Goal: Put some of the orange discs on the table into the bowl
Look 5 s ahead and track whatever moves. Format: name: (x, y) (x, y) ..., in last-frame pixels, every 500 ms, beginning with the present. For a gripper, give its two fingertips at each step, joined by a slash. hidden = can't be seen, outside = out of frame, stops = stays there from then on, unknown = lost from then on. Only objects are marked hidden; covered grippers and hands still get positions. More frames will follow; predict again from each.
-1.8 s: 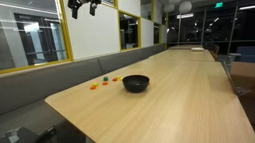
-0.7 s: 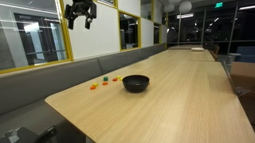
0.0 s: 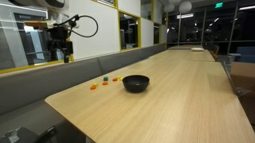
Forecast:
orange disc: (93, 87) (93, 87) (93, 87) (93, 87) (93, 87) (93, 87) (93, 87) (94, 87) (100, 82) (107, 77) (121, 75)
gripper: (67, 63)/(54, 61) (66, 73)/(56, 70) (79, 83)/(70, 81) (87, 87)/(80, 84) (94, 88)/(87, 85) (96, 88)/(90, 85) (96, 89)/(90, 85) (96, 89)/(93, 87) (98, 88)/(95, 87) (110, 77)/(107, 76) (126, 71)/(123, 70)

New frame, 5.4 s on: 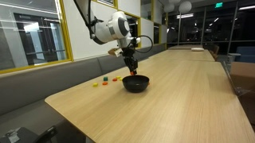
orange disc: (133, 73) (137, 84) stops
gripper: (135, 74)/(132, 73) (139, 80)/(134, 78) (130, 79)/(124, 76) (113, 75)/(107, 73) (101, 77)/(95, 74) (99, 81)/(94, 78) (102, 83)/(96, 80) (106, 84)/(100, 81) (108, 85)/(102, 82) (108, 85)/(104, 83) (108, 85)/(106, 83)

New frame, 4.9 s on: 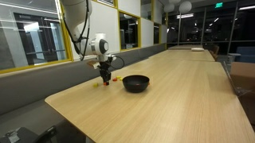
orange disc: (106, 83) (113, 80) (125, 73) (133, 73) (133, 77) (133, 84) stops
gripper: (108, 85)/(105, 83) (115, 81)/(112, 80) (127, 74)/(125, 72) (137, 74)/(134, 73) (137, 78)/(134, 77) (136, 77)/(130, 76) (130, 73)/(124, 71) (119, 73)/(113, 71) (111, 77)/(106, 74) (111, 80)/(106, 77) (113, 81)/(108, 78)

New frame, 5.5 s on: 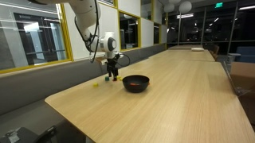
red-orange disc: (115, 80) (115, 80) (115, 80) (115, 80) (116, 80) (118, 79) (123, 73) (129, 71) (132, 71) hidden hidden
gripper: (116, 80)/(111, 77) (118, 80)/(113, 77) (118, 81)/(113, 78) (118, 82)/(114, 79) (117, 81)/(115, 80) (120, 80)/(118, 79) (125, 74)/(123, 73) (132, 71)/(129, 71) (136, 75)/(133, 76) (135, 78)/(129, 79) (129, 73)/(123, 73)

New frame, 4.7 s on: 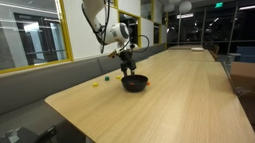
gripper: (134, 77)/(127, 78) (127, 72)/(121, 71) (120, 73)/(114, 71) (117, 78)/(111, 75) (118, 81)/(113, 78) (121, 81)/(116, 78) (124, 81)/(119, 78) (126, 82)/(121, 79) (125, 81)/(123, 79) (127, 80)/(125, 79) (132, 72)/(129, 71)

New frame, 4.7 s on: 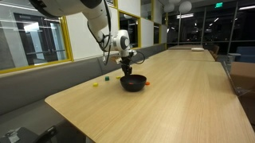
gripper: (129, 79)/(127, 77) (132, 69)/(130, 68) (136, 69)/(133, 69) (134, 75)/(131, 75) (131, 76)/(125, 76) (130, 74)/(124, 72) (128, 76)/(123, 73) (129, 74)/(123, 72) (128, 73)/(123, 71) (129, 78)/(124, 75) (133, 78)/(127, 75)

